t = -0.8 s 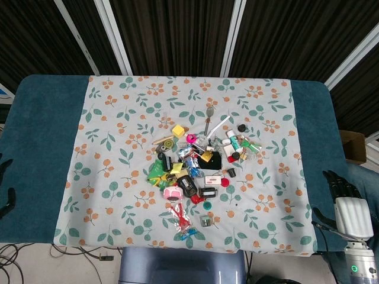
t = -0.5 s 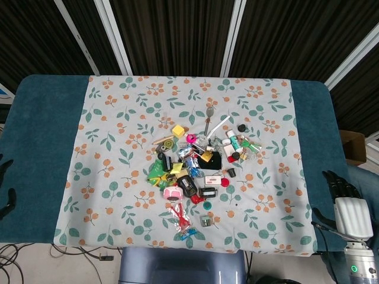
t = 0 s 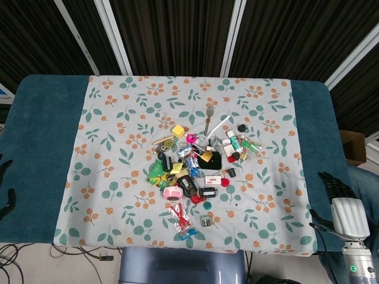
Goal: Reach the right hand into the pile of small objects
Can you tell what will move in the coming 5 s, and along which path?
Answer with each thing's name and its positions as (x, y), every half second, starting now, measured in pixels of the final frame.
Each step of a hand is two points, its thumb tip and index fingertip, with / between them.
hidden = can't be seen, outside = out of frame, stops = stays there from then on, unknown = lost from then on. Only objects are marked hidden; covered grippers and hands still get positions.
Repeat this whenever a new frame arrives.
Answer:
small black round cap: (236, 156) (236, 156) (236, 156) (236, 156) (236, 156) (236, 156) (236, 156) (236, 156) (235, 156) (233, 151) (236, 145)
right robot hand: (311, 210)/(319, 173) (306, 210)/(310, 173) (287, 190)/(287, 158) (268, 172)/(264, 145) (250, 164)/(246, 144) (240, 164)/(236, 147) (235, 163)/(233, 148) (236, 161)/(234, 150) (236, 160)/(233, 151) (236, 156)/(232, 147) (239, 150)/(236, 140)

